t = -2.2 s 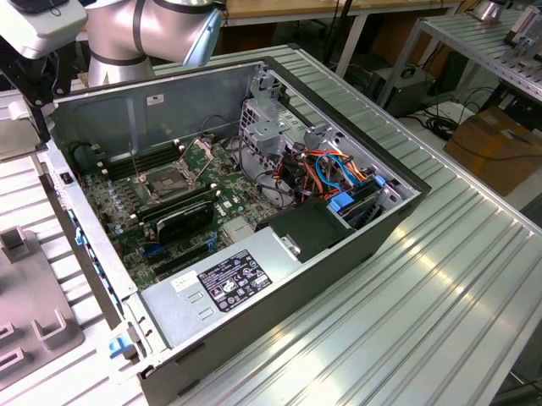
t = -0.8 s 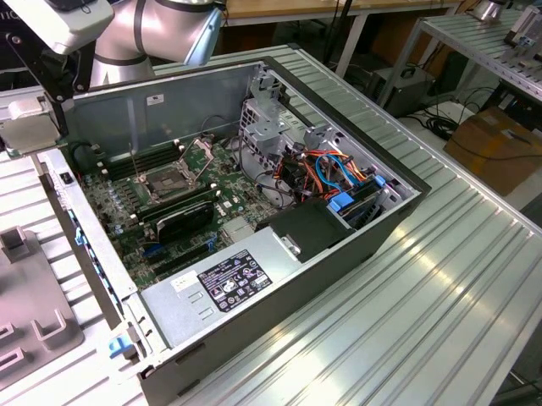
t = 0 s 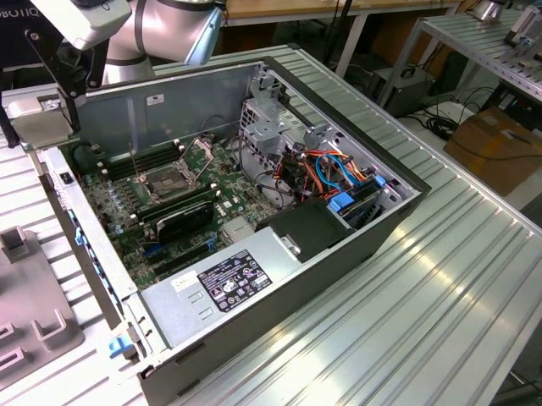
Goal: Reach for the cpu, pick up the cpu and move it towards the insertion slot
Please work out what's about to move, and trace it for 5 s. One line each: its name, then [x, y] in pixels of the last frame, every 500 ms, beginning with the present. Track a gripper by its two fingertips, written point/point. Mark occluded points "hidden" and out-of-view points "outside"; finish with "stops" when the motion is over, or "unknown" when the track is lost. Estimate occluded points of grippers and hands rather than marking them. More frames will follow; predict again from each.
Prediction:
square silver CPU chip: [44, 129] [50, 127] [56, 124] [62, 121] [67, 118] [71, 114] [75, 113] [81, 110] [87, 108] [94, 105] [102, 102]
black two-finger gripper: [14, 146]/[77, 130] [20, 143]/[82, 128] [27, 140]/[87, 125] [34, 137]/[92, 122] [39, 132]/[97, 119] [44, 128]/[101, 115] [48, 126]/[104, 114] [55, 122]/[110, 112] [62, 120]/[115, 109] [70, 117]/[122, 106] [78, 113]/[129, 102]

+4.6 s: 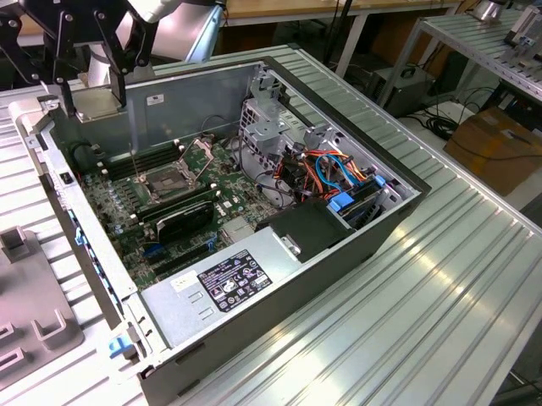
square silver CPU chip: [96, 104] [104, 101] [112, 98] [120, 95] [127, 93] [131, 92] stops
black two-finger gripper: [71, 116]/[124, 105] [80, 112]/[131, 101] [88, 109]/[138, 98] [97, 105]/[145, 95] [103, 103]/[151, 94] [108, 102]/[155, 93] stops

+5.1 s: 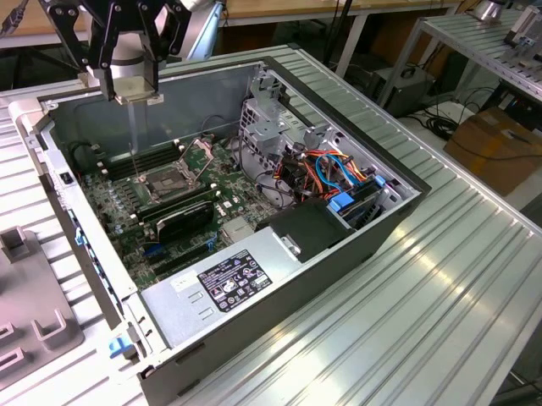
square silver CPU chip: [134, 89] [134, 89] [134, 89] [135, 88] [138, 87] [140, 86] [143, 85] [145, 84] [151, 85] stops
black two-finger gripper: [111, 100]/[157, 90] [111, 99]/[156, 90] [112, 99]/[156, 90] [113, 98]/[158, 90] [116, 97]/[160, 89] [118, 96]/[162, 87] [121, 95]/[164, 86] [124, 94]/[167, 85] [130, 95]/[171, 87] stops

